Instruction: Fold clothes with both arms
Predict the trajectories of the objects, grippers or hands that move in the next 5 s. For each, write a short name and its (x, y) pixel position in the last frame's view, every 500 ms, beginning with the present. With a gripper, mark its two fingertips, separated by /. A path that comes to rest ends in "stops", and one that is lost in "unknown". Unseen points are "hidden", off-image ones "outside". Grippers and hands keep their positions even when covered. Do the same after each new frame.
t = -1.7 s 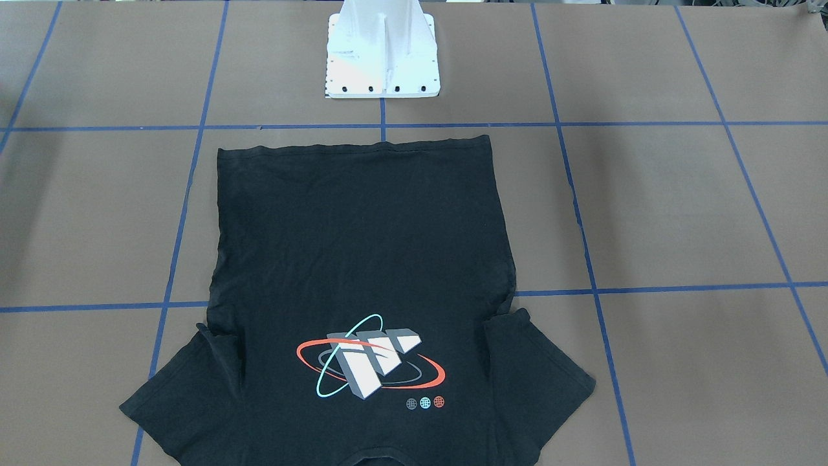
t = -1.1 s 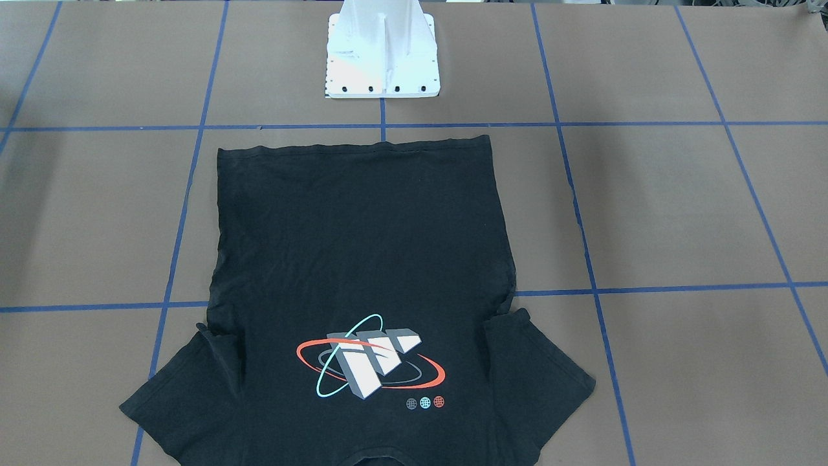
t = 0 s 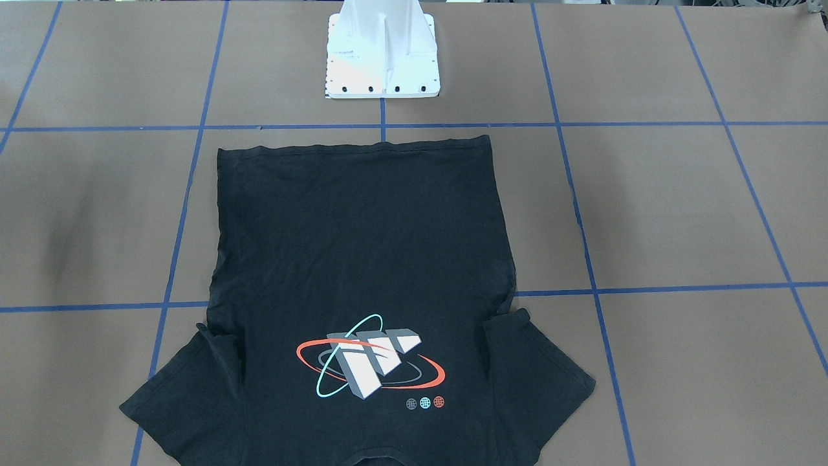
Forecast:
robot's left gripper: outside outside/(787, 308) (821, 337)/(764, 320) (815, 341)/(758, 325) stops
robot's right gripper: outside (53, 352)/outside (109, 386)/(47, 410) (133, 392)/(74, 418) (144, 392)/(93, 414) (150, 392)/(105, 411) (148, 394)/(109, 410) (149, 398)/(115, 412) (150, 402)/(116, 416) (144, 407)/(126, 414) (141, 410)/(141, 410)

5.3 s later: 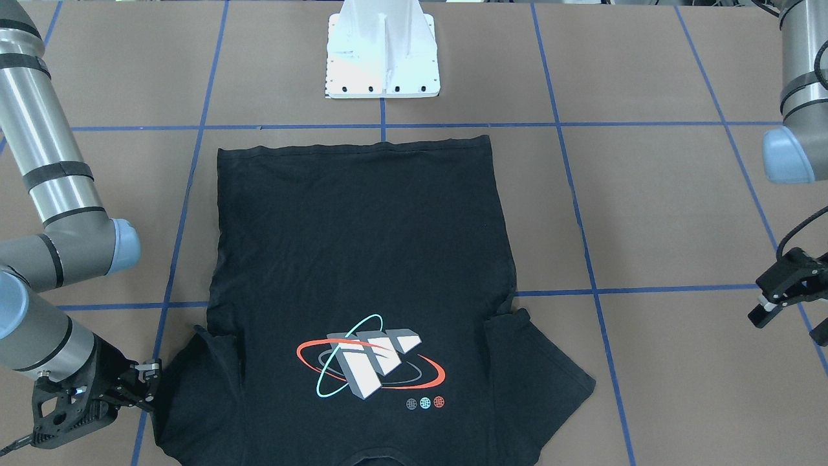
robot's left gripper: (812, 341)/(755, 324) (813, 340)/(756, 323) (814, 338)/(756, 321) (815, 337)/(758, 321) (811, 339)/(754, 324) (752, 358)/(699, 347) (670, 393)/(620, 388) (622, 386)/(582, 384) (608, 386)/(580, 385) stops
robot's right gripper: (154, 405)/(154, 405) (187, 398)/(186, 398) (279, 398)/(278, 398) (332, 392)/(331, 392) (341, 390)/(317, 396) (332, 371)/(276, 383) (302, 322)/(249, 333) (292, 308)/(240, 320) stops

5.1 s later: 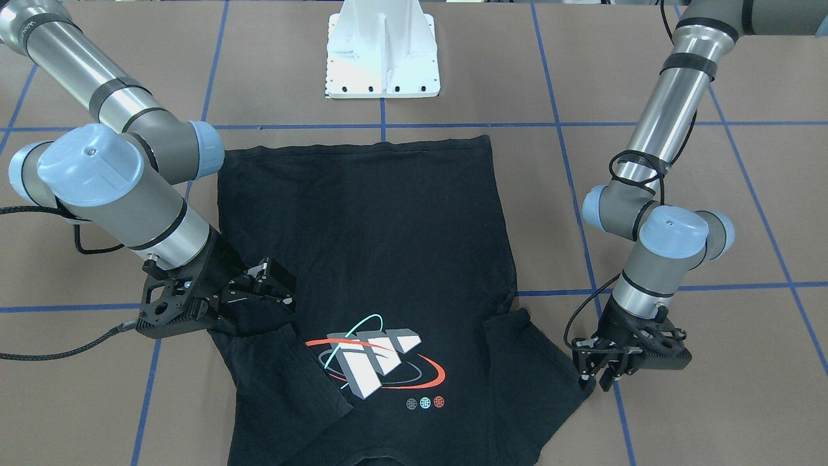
robot's left gripper: (601, 388)/(582, 387) (595, 388)/(580, 387) (593, 388)/(582, 387) (587, 388)/(586, 388) (561, 384)/(561, 384) (510, 390)/(510, 390) (450, 407)/(450, 407) (431, 404)/(430, 404) (444, 400)/(409, 401) (484, 357)/(437, 353) (522, 278)/(481, 271)
robot's right gripper: (292, 310)/(240, 322) (292, 310)/(240, 322) (293, 310)/(241, 322) (294, 311)/(241, 322) (293, 311)/(241, 322) (293, 310)/(240, 322) (286, 314)/(233, 325) (281, 315)/(228, 326) (278, 314)/(226, 325) (244, 272)/(196, 284) (208, 221)/(166, 229)

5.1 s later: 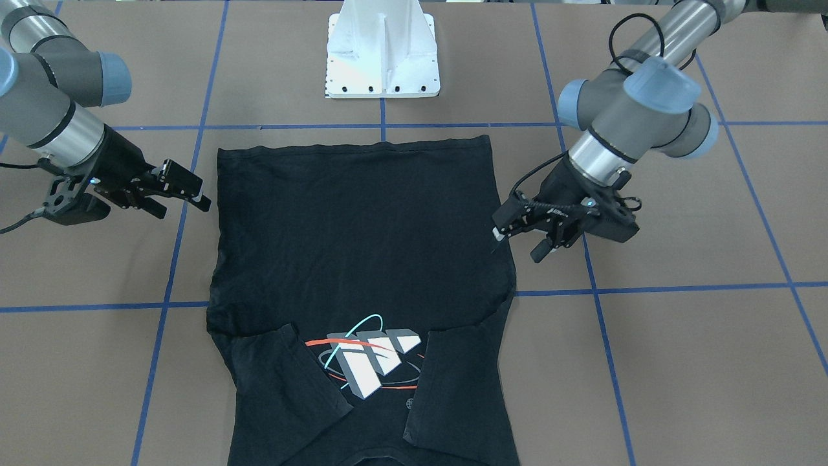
robot's left gripper: (532, 261)/(492, 251) (545, 232)/(507, 221) (545, 231)/(508, 219) (546, 231)/(508, 219) (546, 231)/(508, 220) (546, 231)/(508, 220) (546, 232)/(508, 221) (546, 232)/(508, 221) (538, 227)/(500, 216) (504, 192)/(469, 182) (479, 159)/(448, 153)
robot's right gripper: (209, 208)/(168, 215) (236, 176)/(197, 182) (246, 157)/(209, 163) (249, 149)/(212, 155) (250, 148)/(215, 154) (247, 150)/(216, 155) (244, 151)/(219, 155) (235, 153)/(231, 154) (234, 150)/(233, 150) stops

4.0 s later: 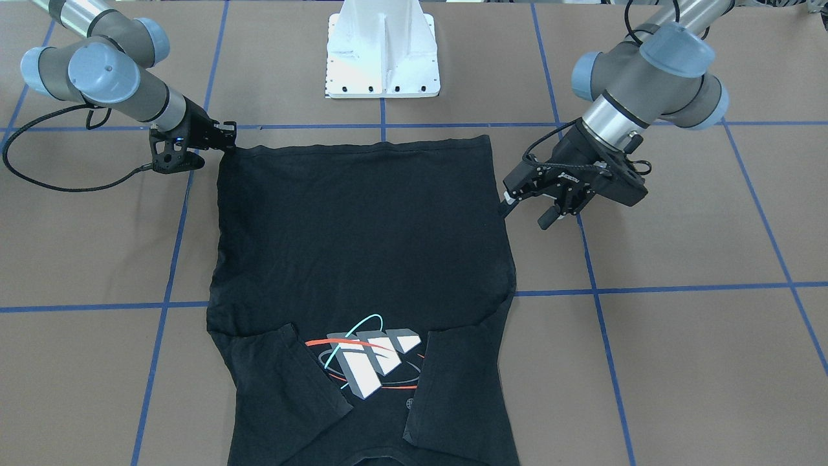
robot's left gripper: (538, 227)/(500, 216) (504, 192)/(469, 182) (479, 159)/(448, 153) (495, 144)/(464, 140) (497, 140)/(465, 137) (495, 138)/(464, 136) (491, 137)/(460, 135) (488, 138)/(460, 136) (483, 139)/(462, 138) (480, 140)/(466, 139) (480, 141)/(472, 141)

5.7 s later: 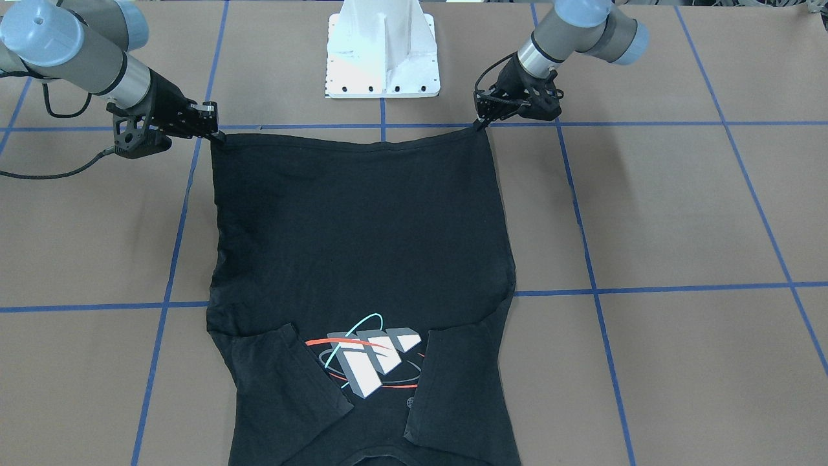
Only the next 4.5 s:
black printed T-shirt: (364, 302) (362, 267) (360, 232) (359, 206) (361, 231) (364, 256) (366, 275) (364, 279) stops
robot's left gripper: (476, 129)/(475, 129) (479, 93)/(478, 93) (471, 51)/(470, 51) (473, 18)/(472, 18) (483, 57)/(482, 57) (493, 123)/(492, 123) (516, 197)/(515, 197) (514, 257)/(513, 257) (529, 283)/(528, 283) (533, 295)/(532, 295)
robot's right gripper: (223, 140)/(222, 140) (202, 114)/(201, 114) (194, 64)/(193, 64) (200, 44)/(200, 44) (198, 101)/(197, 101) (183, 164)/(183, 164) (192, 235)/(192, 236) (197, 306)/(196, 306) (185, 340)/(184, 339) (180, 349)/(179, 349)

